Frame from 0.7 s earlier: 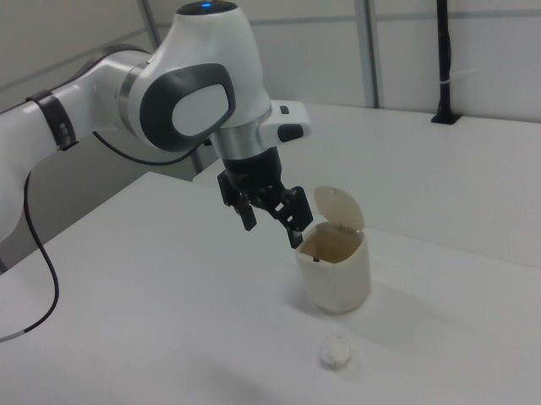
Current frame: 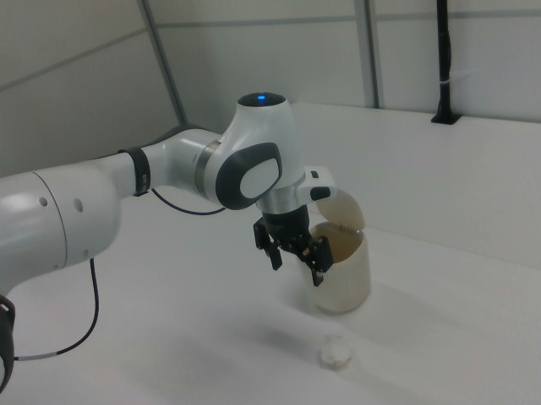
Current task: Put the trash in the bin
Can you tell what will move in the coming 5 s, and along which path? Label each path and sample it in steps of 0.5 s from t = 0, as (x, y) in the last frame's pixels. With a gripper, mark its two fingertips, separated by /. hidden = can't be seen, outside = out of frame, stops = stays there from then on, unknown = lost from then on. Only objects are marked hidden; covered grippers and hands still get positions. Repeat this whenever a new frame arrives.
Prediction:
crumpled white paper ball: (336, 352) (336, 352) (336, 352) (336, 352) (331, 326) (326, 293) (322, 267) hidden hidden hidden hidden
gripper: (318, 283)/(281, 269) (324, 312)/(288, 298) (344, 332)/(307, 317) (346, 352)/(309, 338) (342, 357)/(318, 348) (341, 338)/(330, 334) (332, 259)/(322, 254) (330, 239)/(321, 233) (337, 237)/(315, 220) (297, 253)/(265, 239) (259, 248)/(221, 235)

